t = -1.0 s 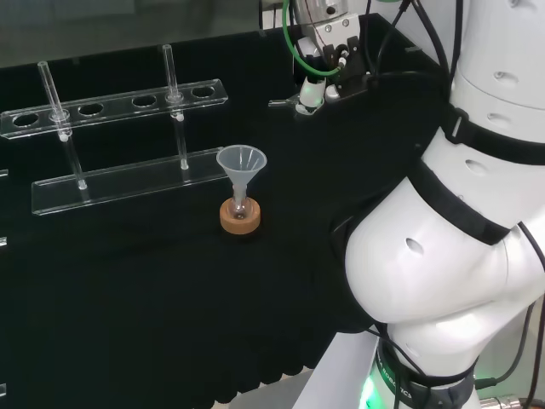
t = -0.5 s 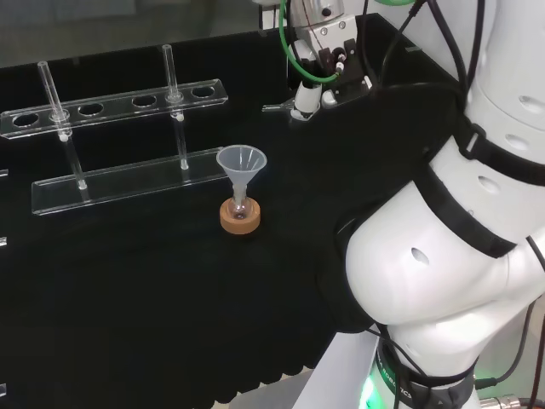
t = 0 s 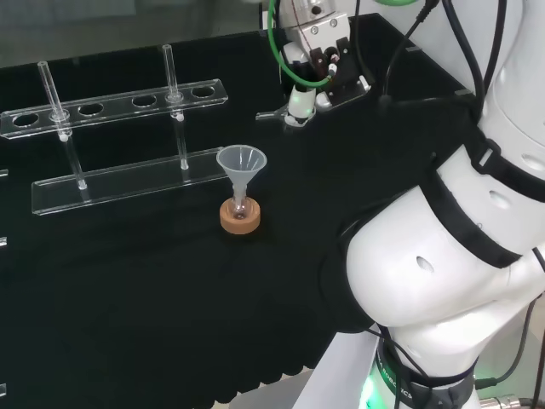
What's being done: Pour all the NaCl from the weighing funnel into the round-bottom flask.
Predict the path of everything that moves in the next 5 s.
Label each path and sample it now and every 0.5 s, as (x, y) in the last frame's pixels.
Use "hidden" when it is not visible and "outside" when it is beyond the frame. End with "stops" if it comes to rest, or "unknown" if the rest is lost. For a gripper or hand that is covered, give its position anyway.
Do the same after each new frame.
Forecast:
clear glass weighing funnel: (285, 114) (284, 127) (284, 132) (280, 134) (275, 136) (273, 138) (273, 139) (273, 140) (271, 142) (261, 135) (253, 122)
robot's hand: (297, 117) (295, 130) (296, 134) (291, 135) (287, 136) (287, 136) (287, 136) (286, 137) (286, 135) (270, 133) (265, 110)

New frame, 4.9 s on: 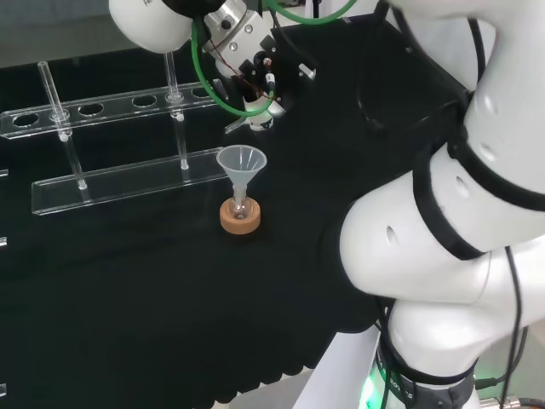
clear glass weighing funnel: (250, 119) (267, 130) (274, 140) (270, 142) (267, 143) hidden hidden hidden hidden hidden hidden
robot's hand: (263, 113) (281, 122) (288, 132) (281, 135) (281, 134) (281, 132) (277, 129) (272, 126) (272, 125) (273, 126) (280, 125)

